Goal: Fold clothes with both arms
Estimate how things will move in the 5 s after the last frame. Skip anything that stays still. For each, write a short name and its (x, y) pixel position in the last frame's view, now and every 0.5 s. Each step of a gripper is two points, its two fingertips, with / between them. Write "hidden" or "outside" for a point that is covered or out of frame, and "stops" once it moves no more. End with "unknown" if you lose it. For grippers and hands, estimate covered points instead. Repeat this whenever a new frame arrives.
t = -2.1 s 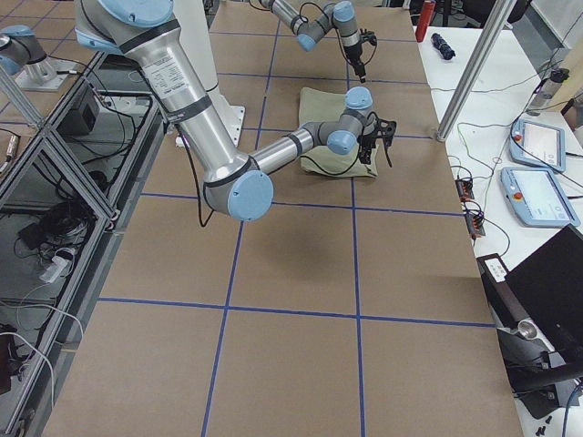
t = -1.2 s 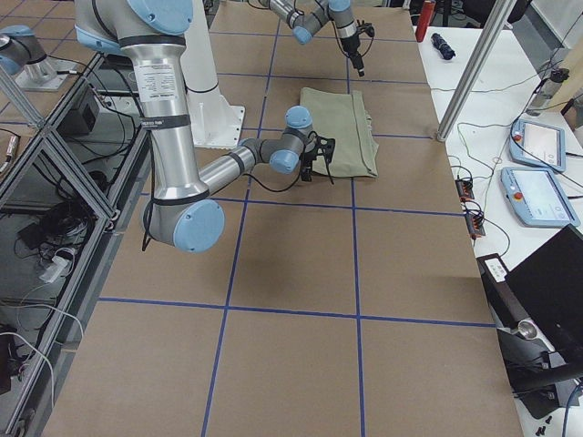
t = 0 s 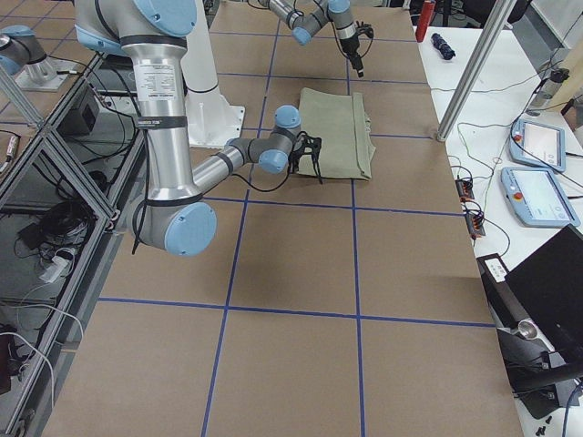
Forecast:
olive green shirt: (333, 135) (314, 144) (295, 153) (276, 163) (275, 163) (275, 163) (275, 163) (276, 162) (276, 161) (287, 156) (302, 148)
robot's left gripper: (354, 70)/(360, 77) (354, 70)/(359, 78) (352, 71)/(357, 79) (350, 72)/(355, 80) (326, 83)/(330, 90) (283, 104)/(288, 111) (275, 109)/(281, 116) (279, 111)/(283, 117) (282, 115)/(282, 115) (301, 106)/(302, 107) (330, 105)/(331, 105)
robot's right gripper: (297, 169)/(297, 170) (268, 172)/(268, 172) (221, 181)/(221, 181) (203, 174)/(201, 180) (238, 153)/(233, 171) (271, 137)/(265, 158) (277, 134)/(270, 155) stops

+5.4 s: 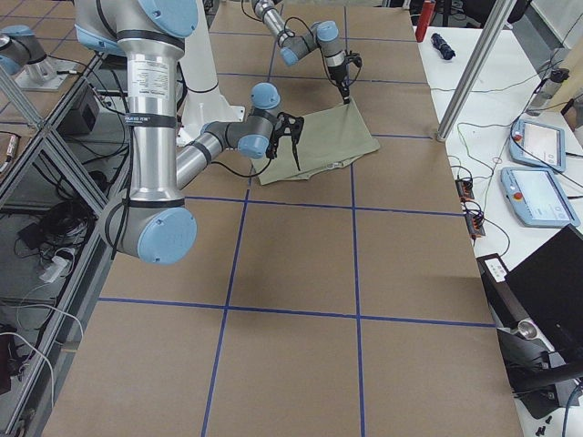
olive green shirt: (313, 143) (327, 142) (332, 141) stops
robot's left gripper: (349, 103)/(349, 104) (369, 110)/(370, 110) (381, 114)/(382, 115) (386, 106)/(389, 111) (379, 97)/(383, 103) (357, 80)/(360, 86) (346, 69)/(348, 75) stops
robot's right gripper: (281, 135)/(275, 156) (281, 135)/(275, 156) (282, 133)/(276, 154) (284, 134)/(278, 155) (289, 141)/(283, 161) (289, 139)/(286, 155) (280, 143)/(279, 156) (277, 149)/(276, 162) (276, 153)/(276, 165) (276, 156)/(275, 168) (276, 158)/(275, 170)

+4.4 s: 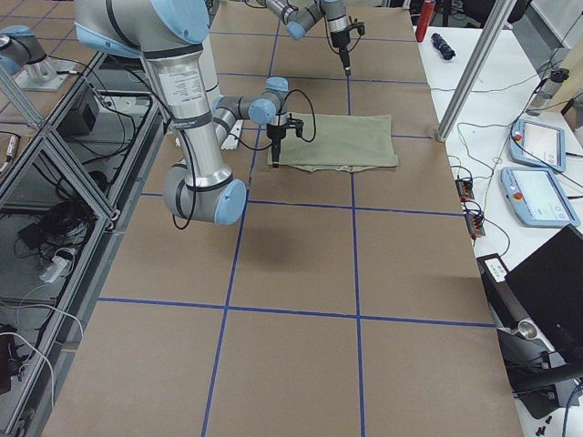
robot's right gripper: (276, 156)/(275, 168) (276, 158)/(275, 170) (276, 159)/(276, 172) (279, 170)/(279, 182) (289, 159)/(289, 172) (301, 144)/(304, 157) (305, 150)/(310, 162) (302, 155)/(306, 168) (297, 157)/(301, 170) (293, 160)/(297, 173) (293, 162)/(297, 175)

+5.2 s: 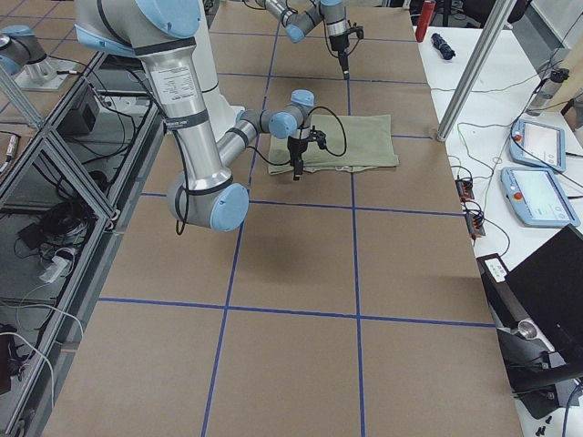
robot's right gripper: (292, 167)/(295, 180) (294, 171)/(297, 185) (304, 155)/(308, 169) (300, 156)/(304, 169) (295, 157)/(298, 171) (298, 162)/(301, 176) (304, 167)/(306, 181) (311, 166)/(313, 181) (312, 154)/(315, 168) (309, 153)/(313, 167) (317, 153)/(323, 166)

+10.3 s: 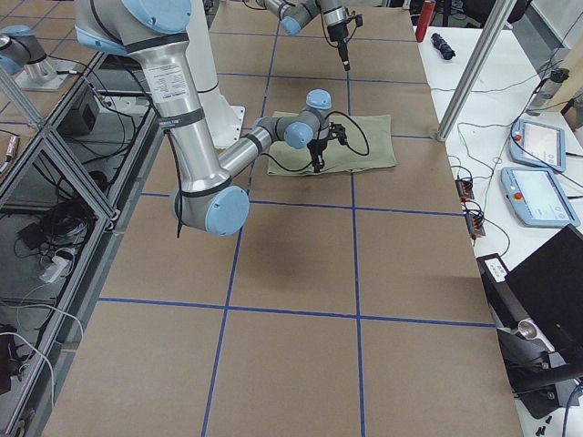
robot's left gripper: (346, 67)/(347, 71) (346, 67)/(347, 72) (346, 67)/(347, 71) (347, 67)/(347, 71) (347, 67)/(347, 71) (347, 66)/(348, 70) (348, 66)/(348, 70) (348, 66)/(348, 70) (347, 67)/(348, 71) (318, 84)/(322, 87) (285, 105)/(290, 111)
robot's right gripper: (314, 167)/(316, 171) (324, 156)/(329, 171) (344, 154)/(351, 169) (353, 157)/(360, 171) (353, 160)/(360, 174) (351, 163)/(358, 176) (355, 169)/(362, 183) (363, 180)/(369, 195) (367, 168)/(373, 184) (343, 151)/(348, 168) (321, 142)/(324, 161)

